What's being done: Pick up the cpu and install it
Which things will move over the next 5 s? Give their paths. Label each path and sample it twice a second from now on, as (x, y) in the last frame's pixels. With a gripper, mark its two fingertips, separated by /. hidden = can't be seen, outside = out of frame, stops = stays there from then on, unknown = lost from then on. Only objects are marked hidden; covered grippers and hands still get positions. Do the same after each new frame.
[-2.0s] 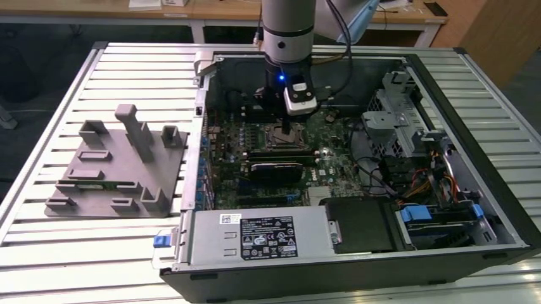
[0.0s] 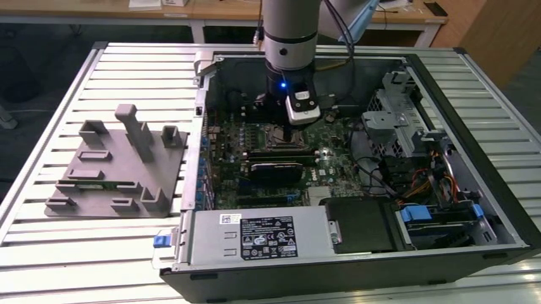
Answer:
gripper: (288, 142)/(287, 142) (288, 143)/(287, 143) (286, 144)/(286, 144) (284, 145)/(284, 145) (281, 147)/(280, 147) (279, 150)/(278, 150) (277, 150)/(276, 150) (275, 151)/(275, 151) (274, 151)/(274, 151) stops

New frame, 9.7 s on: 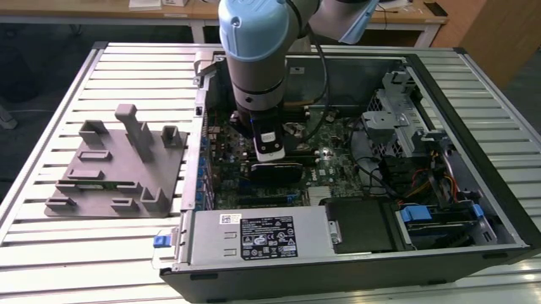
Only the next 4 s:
gripper: (263, 150)/(263, 150) (264, 147)/(263, 147) (264, 142)/(264, 142) (264, 141)/(264, 141) (269, 142)/(269, 142) (278, 142)/(278, 141) (284, 139)/(283, 139) (285, 135)/(285, 135) (286, 135)/(286, 135)

